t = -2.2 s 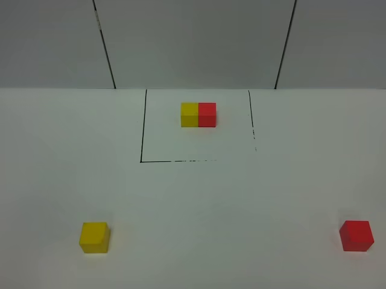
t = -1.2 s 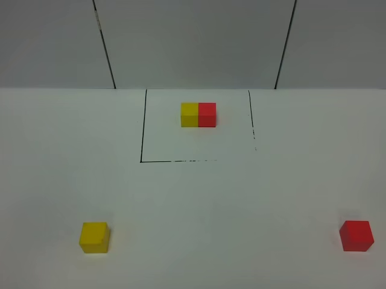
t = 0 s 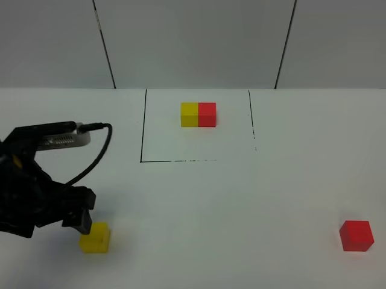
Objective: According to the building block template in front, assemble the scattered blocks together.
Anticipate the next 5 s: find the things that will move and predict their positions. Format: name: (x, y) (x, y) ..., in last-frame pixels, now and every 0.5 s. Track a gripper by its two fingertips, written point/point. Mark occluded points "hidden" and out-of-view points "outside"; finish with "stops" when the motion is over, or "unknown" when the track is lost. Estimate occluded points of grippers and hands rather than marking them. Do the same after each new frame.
yellow cube: (95, 237) (95, 237) (95, 237) (95, 237) (95, 237) (94, 237) hidden hidden hidden (202, 154) (228, 182)
left gripper: (28, 237)/(86, 233) (43, 241)/(98, 237) (58, 246)/(110, 241) (69, 249)/(118, 245) (71, 251)/(119, 247) (76, 252)/(114, 248) (96, 223)/(124, 223) (118, 190)/(138, 194) (140, 157)/(151, 164) (199, 158)/(201, 178) (226, 186)/(223, 208)

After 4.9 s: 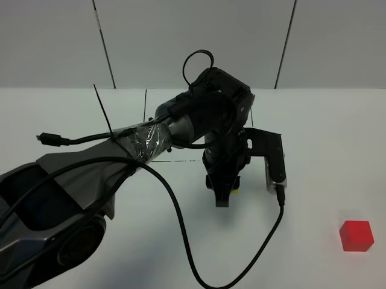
yellow cube: (227, 179) (233, 192) (233, 196) (233, 200) (232, 204) stops
left gripper: (225, 184)/(222, 205) (231, 195)/(228, 216) (231, 197)/(228, 219) (231, 200)/(229, 222) (231, 203)/(229, 225) (228, 191)/(238, 211) (117, 113)/(160, 140) outside outside outside outside

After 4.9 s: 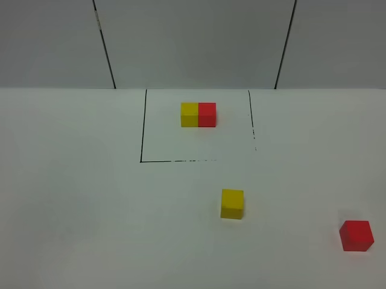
right gripper: outside outside outside outside outside outside (366, 221)/(385, 223) (332, 234)/(385, 236) (326, 241)/(385, 243) (324, 245)/(384, 247) (322, 249)/(383, 251)

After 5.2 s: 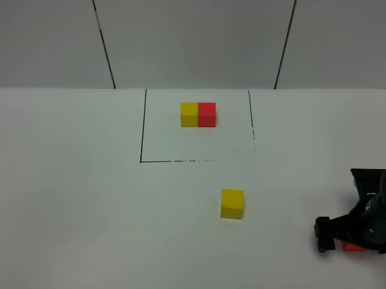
red cube: (356, 235) (356, 235) (359, 237) (329, 220) (299, 204) (278, 200) (270, 206) (263, 205) (259, 204) (256, 204) (254, 204)
right gripper: (321, 251)/(382, 253) (331, 248)/(382, 251) (343, 248)/(375, 247) (320, 237)/(339, 229) (297, 227)/(303, 210) (281, 226)/(279, 205) (273, 233)/(271, 210) (266, 233)/(265, 210) (264, 233)/(262, 210) (262, 234)/(260, 211) (261, 235)/(258, 211)

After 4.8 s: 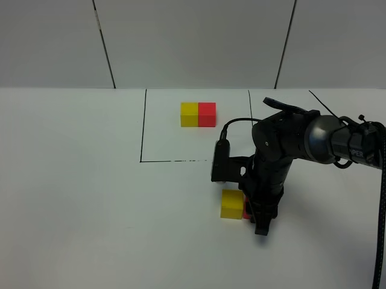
right gripper: (261, 234)/(258, 211) (261, 235)/(258, 211) (260, 233)/(257, 208) (260, 227)/(255, 199) (267, 212)/(263, 178) (380, 157)/(375, 135) outside outside outside outside outside

